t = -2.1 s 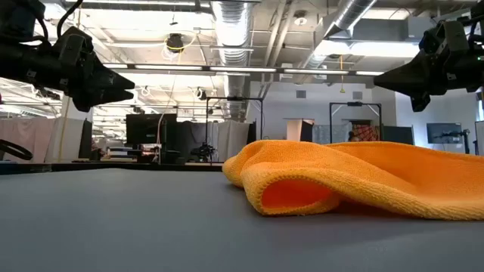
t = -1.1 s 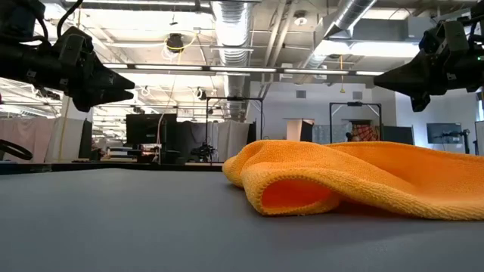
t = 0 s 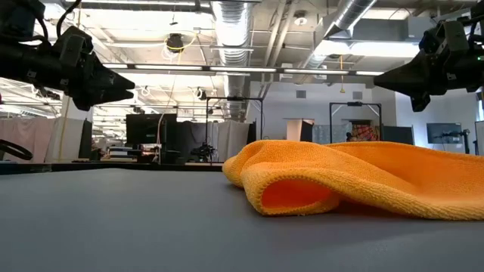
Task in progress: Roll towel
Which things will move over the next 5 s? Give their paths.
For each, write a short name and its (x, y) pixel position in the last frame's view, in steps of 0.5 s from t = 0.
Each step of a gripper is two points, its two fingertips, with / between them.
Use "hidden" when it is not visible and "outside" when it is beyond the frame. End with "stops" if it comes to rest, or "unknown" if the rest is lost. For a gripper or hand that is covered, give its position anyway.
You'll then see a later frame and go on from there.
orange towel: (361, 178) (361, 178) (361, 178) (361, 178) (361, 178) (361, 178) (361, 178) (361, 177) (359, 174) (339, 161) (296, 129)
left gripper: (134, 95)/(135, 85) (138, 66)/(134, 49) (160, 45)/(146, 25) (223, 53)/(206, 39) (305, 108)/(303, 102) (337, 153)/(341, 147) (338, 152)/(342, 148) (334, 154)/(338, 151) (329, 148)/(333, 145) (310, 120)/(315, 116) (267, 76)/(272, 72)
right gripper: (374, 82)/(374, 79) (373, 72)/(373, 68) (374, 74)/(375, 70) (397, 95)/(396, 90) (434, 114)/(429, 110) (441, 114)/(436, 109) (446, 115)/(440, 110) (440, 136)/(433, 131) (444, 162)/(435, 157) (446, 193)/(438, 181) outside

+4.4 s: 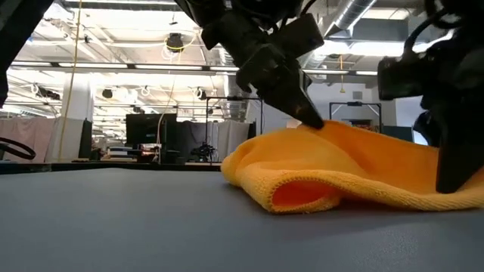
orange towel: (348, 167) (304, 136) (261, 104) (245, 94) (286, 134) (306, 146) (314, 150) (310, 159) (291, 158) (268, 147) (244, 136)
left gripper: (318, 128)/(324, 125) (275, 85)/(280, 81) (232, 41)/(237, 37) (192, 31)/(196, 28) (159, 116)/(166, 111) (183, 167)/(195, 160) (196, 180)/(204, 175) (175, 162)/(181, 158) (156, 127)/(164, 120) (154, 92)/(164, 82) (152, 58)/(163, 43)
right gripper: (446, 193)/(438, 181) outside outside outside (316, 60)/(317, 54) (332, 108)/(329, 101) (346, 123)/(343, 116) (364, 138)/(360, 133) (368, 132)/(364, 128) (362, 112)/(358, 107) (355, 93)/(353, 87)

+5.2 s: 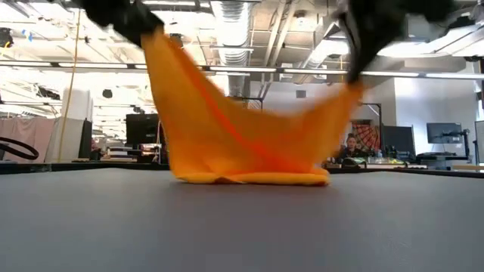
orange towel: (234, 132) (225, 116) (216, 100) (207, 110) (198, 121) (190, 144) (183, 170) (178, 174) (173, 177) (165, 175) (157, 171)
left gripper: (151, 44)/(163, 27) (150, 28)/(159, 19) (149, 13)/(155, 11) (92, 19)/(99, 17) (36, 25)/(43, 23) (36, 68)/(44, 65) (87, 131)/(94, 127) (78, 142)/(86, 139) (70, 150)/(79, 148) (84, 138)/(93, 138) (99, 122)/(105, 119)
right gripper: (352, 85)/(351, 79) (320, 65)/(318, 60) (287, 45)/(285, 42) (321, 64)/(317, 59) (355, 83)/(349, 77) (355, 116)/(348, 110) (319, 149)/(314, 146) (308, 160)/(303, 156) (310, 162)/(305, 159) (298, 137)/(295, 133) (266, 131)/(263, 127)

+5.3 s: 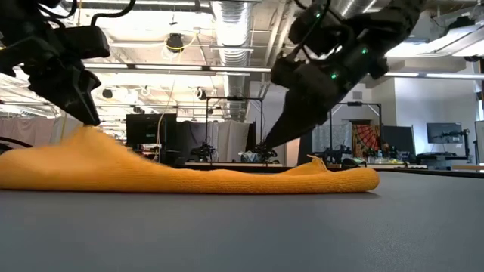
orange towel: (159, 173) (185, 181) (186, 180) (192, 179) (204, 178) (207, 178) (211, 181) (230, 186) (265, 193) (261, 193) (224, 187)
left gripper: (94, 126)/(100, 123) (103, 123)/(111, 121) (102, 137)/(123, 139) (97, 163)/(124, 160) (104, 173)/(129, 168) (109, 174)/(128, 170) (101, 176)/(118, 174) (89, 176)/(107, 175) (86, 176)/(111, 173) (92, 174)/(119, 171) (98, 172)/(116, 170)
right gripper: (264, 150)/(262, 146) (266, 179)/(262, 175) (266, 179)/(263, 175) (267, 180)/(264, 176) (268, 179)/(264, 176) (269, 179)/(265, 175) (275, 181)/(270, 176) (285, 184)/(279, 179) (302, 185)/(294, 180) (267, 148)/(261, 144) (209, 156)/(204, 152)

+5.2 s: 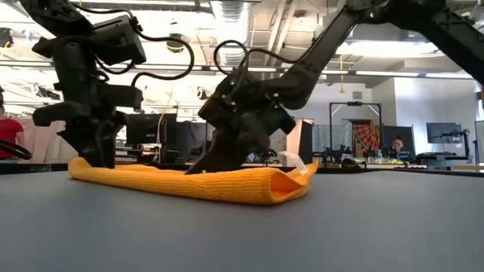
orange towel: (210, 184) (209, 181) (225, 182) (227, 183) (228, 185) (228, 186) (227, 186) (227, 187) (209, 186) (158, 181) (129, 177)
left gripper: (100, 171)/(113, 170) (113, 162)/(119, 159) (144, 164)/(150, 162) (162, 165)/(170, 164) (180, 166)/(189, 166) (178, 170)/(190, 168) (171, 174)/(187, 170) (164, 179)/(184, 172) (154, 179)/(174, 173) (133, 150)/(151, 149) (111, 141)/(127, 141)
right gripper: (188, 178)/(184, 174) (200, 175)/(196, 171) (227, 165)/(222, 162) (257, 170)/(252, 166) (287, 175)/(281, 170) (276, 167)/(271, 163) (254, 157)/(250, 152) (233, 146)/(229, 142) (226, 166)/(222, 162) (225, 157)/(221, 153) (229, 152)/(225, 147)

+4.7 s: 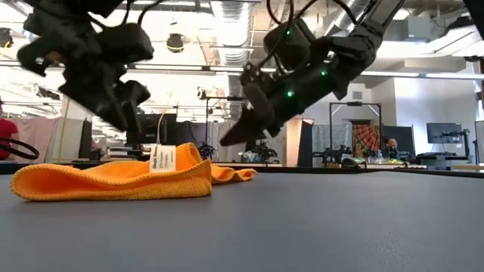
orange towel: (132, 178) (126, 177) (120, 177) (113, 177) (113, 177) (112, 177) (111, 177) (108, 178) (97, 180) (99, 180) (102, 181)
left gripper: (124, 131)/(140, 132) (102, 148)/(118, 148) (79, 164)/(97, 163) (57, 180)/(76, 178) (102, 149)/(114, 148) (89, 156)/(106, 153) (75, 164)/(99, 159) (55, 168)/(83, 163) (9, 156)/(34, 164) (16, 162)/(49, 162) (23, 168)/(64, 160)
right gripper: (223, 147)/(219, 142) (233, 155)/(229, 151) (242, 164)/(238, 160) (252, 172)/(248, 168) (242, 162)/(238, 159) (244, 169)/(239, 165) (245, 175)/(240, 172) (248, 180)/(243, 177) (256, 180)/(250, 176) (255, 169)/(250, 165) (254, 158)/(250, 153)

